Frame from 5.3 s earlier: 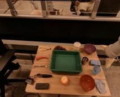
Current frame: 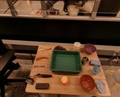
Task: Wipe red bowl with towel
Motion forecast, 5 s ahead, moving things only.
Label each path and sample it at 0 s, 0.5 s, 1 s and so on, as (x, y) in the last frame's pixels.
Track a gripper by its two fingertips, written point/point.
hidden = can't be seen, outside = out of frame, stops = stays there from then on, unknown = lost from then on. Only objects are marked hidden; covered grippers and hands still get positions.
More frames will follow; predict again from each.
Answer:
robot's right gripper: (113, 88)/(107, 71) (114, 91)/(107, 74) outside/(109, 80) outside/(109, 81) (109, 95)/(102, 78) (105, 92)/(97, 77) (104, 91)/(96, 76) (104, 91)/(96, 77) (104, 90)/(98, 78) (105, 90)/(98, 78) (104, 89)/(100, 82)

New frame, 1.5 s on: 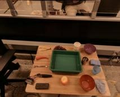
light blue towel: (101, 86) (101, 86) (100, 86) (100, 86) (100, 86) (100, 86) (101, 86) (101, 88) (102, 87) (104, 86) (100, 84)
robot's right gripper: outside/(109, 81) (109, 95)/(102, 78) (105, 92)/(97, 77) (104, 91)/(96, 76) (104, 91)/(96, 77) (104, 90)/(98, 78) (105, 90)/(98, 78) (104, 89)/(100, 82) (104, 85)/(104, 84) (107, 83)/(106, 82) (103, 82)/(102, 81)

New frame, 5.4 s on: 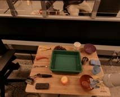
light blue towel: (94, 84) (90, 82) (88, 81) (86, 80) (84, 80) (86, 83) (89, 86) (87, 81) (86, 82) (86, 84) (86, 84)
robot's right gripper: (97, 81)/(97, 80) (93, 79)/(92, 78) (92, 79)/(91, 77) (89, 77)/(89, 76) (86, 78)/(85, 77) (88, 82)/(87, 81) (92, 84)/(92, 83) (90, 79)/(90, 78) (84, 78)/(84, 77) (85, 81)/(84, 80) (91, 83)/(90, 82)

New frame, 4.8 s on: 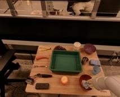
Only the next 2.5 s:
light blue towel: (86, 84) (86, 82) (87, 80) (86, 79) (84, 80) (83, 81)
robot's right gripper: (89, 83)/(89, 82) (91, 82)/(90, 81) (90, 77)/(89, 76) (86, 76)/(86, 76) (84, 76)/(84, 75) (87, 80)/(86, 79)

